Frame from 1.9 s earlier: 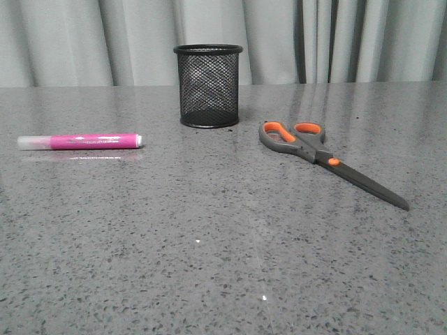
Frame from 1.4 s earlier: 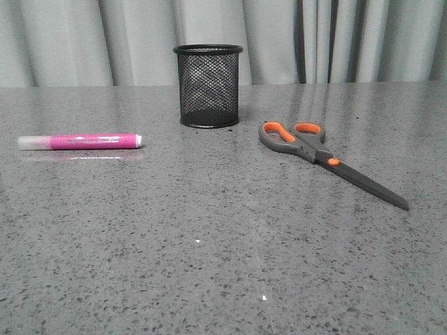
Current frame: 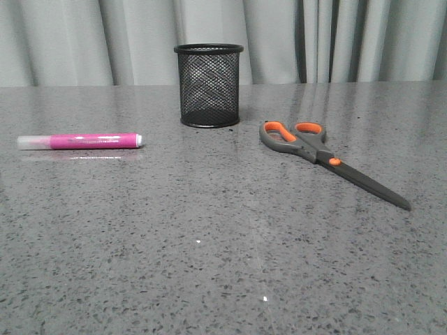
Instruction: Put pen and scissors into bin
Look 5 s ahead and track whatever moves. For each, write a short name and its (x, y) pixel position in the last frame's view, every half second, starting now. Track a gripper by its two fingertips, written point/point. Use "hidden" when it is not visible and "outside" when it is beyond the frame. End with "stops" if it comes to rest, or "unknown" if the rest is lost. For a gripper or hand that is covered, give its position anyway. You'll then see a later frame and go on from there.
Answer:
pink pen: (80, 142) (80, 142) (80, 142) (80, 142) (80, 142) (80, 142) (92, 90) (154, 34) (209, 16) (210, 56) (211, 73)
robot's left gripper: outside outside outside outside (68, 100)/(63, 119) (105, 146)/(100, 162) (100, 154)/(98, 158) outside (238, 18)/(243, 17) (234, 25)/(247, 24) outside

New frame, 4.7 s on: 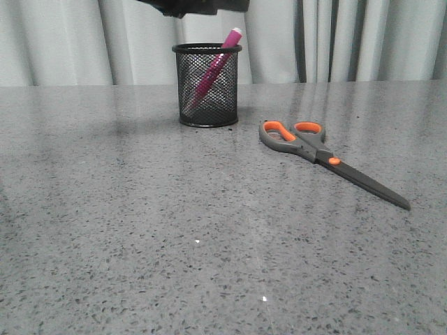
grey and orange scissors: (326, 158) (326, 158) (326, 158) (326, 158) (326, 158) (326, 156) (328, 130) (330, 96) hidden hidden (197, 19)
robot's left gripper: (232, 19)/(255, 17) outside outside outside stops
robot's right gripper: outside outside outside (346, 68)/(386, 63) (305, 160)/(342, 148) (296, 164)/(331, 152) (307, 161)/(322, 156) (321, 30)/(339, 27) outside outside outside

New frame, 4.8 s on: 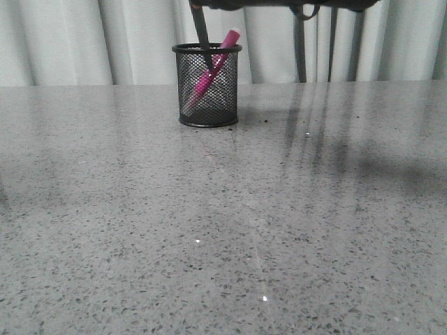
grey and orange scissors: (196, 7) (200, 37) (201, 46) (201, 54) (198, 58) stops
robot's right gripper: outside (178, 10)/(194, 9) (182, 23)/(197, 22) (178, 28)/(202, 25) outside outside outside stops

